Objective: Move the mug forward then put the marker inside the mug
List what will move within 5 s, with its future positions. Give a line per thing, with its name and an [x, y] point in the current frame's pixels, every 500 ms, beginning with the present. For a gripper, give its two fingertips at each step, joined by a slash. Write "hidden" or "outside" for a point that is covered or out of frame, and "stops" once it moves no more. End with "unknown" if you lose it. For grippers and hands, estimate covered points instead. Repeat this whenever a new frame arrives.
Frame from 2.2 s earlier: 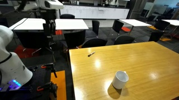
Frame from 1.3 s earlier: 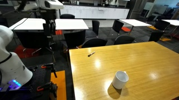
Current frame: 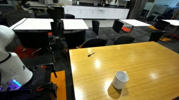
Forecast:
gripper: [60, 42]/[63, 38] [70, 44]/[71, 39] [80, 49]/[78, 43] [89, 57]/[85, 50] [93, 60]/[88, 53] [93, 60]/[88, 53] [98, 62]/[92, 55] [103, 63]/[96, 56] [107, 63]/[100, 57] [113, 66]/[105, 59] [116, 68]/[108, 60]

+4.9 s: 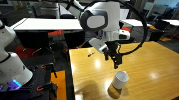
gripper: [116, 68]/[108, 60] [116, 68]/[108, 60] [118, 70]/[110, 61] [120, 72]/[112, 64] [121, 73]/[113, 65] [121, 74]/[113, 66] [121, 76]/[113, 68] [121, 77]/[112, 69] [118, 75]/[115, 72] [117, 74]/[116, 73] [116, 73]/[116, 72]

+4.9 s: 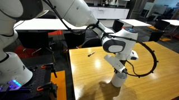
white mug: [119, 78] [118, 75] [117, 72] [117, 71] [116, 69] [115, 68] stops
gripper: [117, 73]/[116, 72] [115, 70]/[115, 70] [114, 67]/[114, 67] [114, 65]/[113, 65] [113, 64]/[112, 63] [112, 63]/[111, 62] [112, 62]/[111, 62] [112, 63]/[111, 62] [117, 63]/[111, 60] [120, 62]/[111, 58] [119, 57]/[109, 54]

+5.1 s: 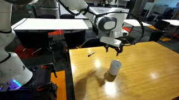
gripper: [117, 55]/[108, 52] [109, 52]/[100, 49] [102, 50]/[95, 47] [101, 50]/[93, 47] [100, 50]/[93, 47] [98, 51]/[91, 48] [97, 50]/[90, 47] [95, 50]/[89, 47] [94, 52]/[88, 49] [93, 54]/[88, 50] [94, 54]/[88, 51]

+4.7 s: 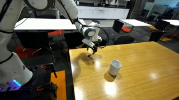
black and white marker: [91, 54] [91, 54] [91, 54] [91, 54] [92, 54] [94, 52] [96, 49] [98, 45] [100, 43] [102, 43] [103, 44]
gripper: [94, 54]/[88, 51] [95, 55]/[89, 51] [94, 55]/[90, 52] [94, 55]/[90, 53] [93, 54]/[92, 54] [94, 53]/[93, 53] [97, 50]/[96, 49] [98, 46]/[98, 45] [101, 43]/[100, 43] [101, 43]/[100, 43] [105, 44]/[104, 43]

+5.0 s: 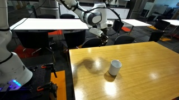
black and white marker: [103, 44] [106, 44] [110, 44] [116, 44] [121, 44] [121, 42] [121, 43] [121, 43] [119, 44] [118, 46] [119, 48]
gripper: [105, 44]/[104, 43] [108, 44]/[107, 44] [112, 44]/[111, 44] [117, 44]/[116, 44] [122, 43]/[121, 43] [122, 42]/[122, 42] [122, 42]/[122, 43] [122, 43]/[122, 43] [120, 44]/[120, 44] [118, 45]/[119, 45] [119, 48]/[120, 48]

